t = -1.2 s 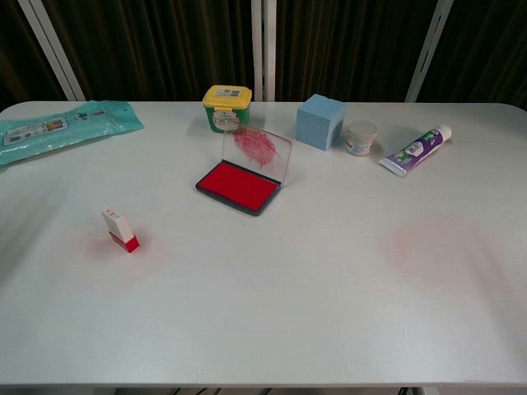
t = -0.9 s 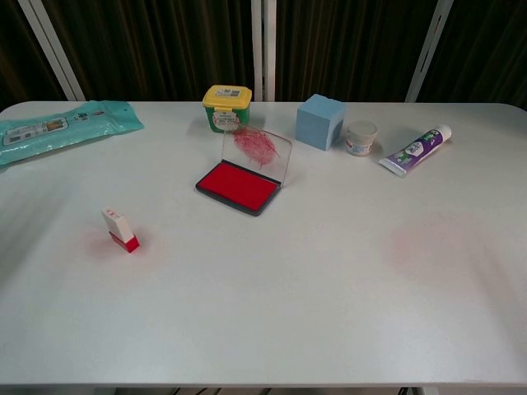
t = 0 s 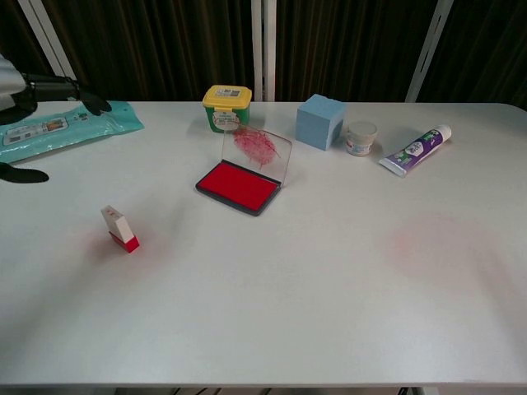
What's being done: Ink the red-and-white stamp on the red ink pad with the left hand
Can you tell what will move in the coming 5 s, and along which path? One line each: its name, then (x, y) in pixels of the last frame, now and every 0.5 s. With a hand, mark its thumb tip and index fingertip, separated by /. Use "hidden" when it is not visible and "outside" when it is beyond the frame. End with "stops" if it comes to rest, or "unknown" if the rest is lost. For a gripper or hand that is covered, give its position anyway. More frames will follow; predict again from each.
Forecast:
red-and-white stamp: (120, 230) (120, 230) (120, 230) (120, 230) (120, 230) (120, 230) (121, 227) (171, 196) (230, 161) (240, 164) (242, 171)
left robot hand: (48, 177)/(110, 110) (78, 211)/(130, 164) (95, 234)/(135, 204) (111, 235)/(138, 218) (112, 239)/(131, 226) (115, 235)/(129, 227) (119, 233)/(131, 223) (171, 201)/(181, 190) (230, 166)/(240, 153) (242, 169)/(251, 156) (245, 177)/(254, 164)

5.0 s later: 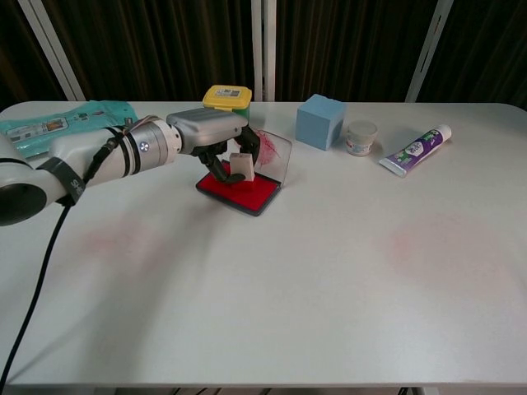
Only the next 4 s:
red-and-white stamp: (242, 171) (244, 167) (214, 148) (158, 168) (96, 220) (97, 224) stops
left robot hand: (245, 177)/(254, 164) (246, 174)/(255, 160) (216, 154)/(225, 140) (159, 175)/(168, 161) (97, 227)/(107, 213) (96, 232)/(109, 218) (87, 225)/(111, 207) outside outside

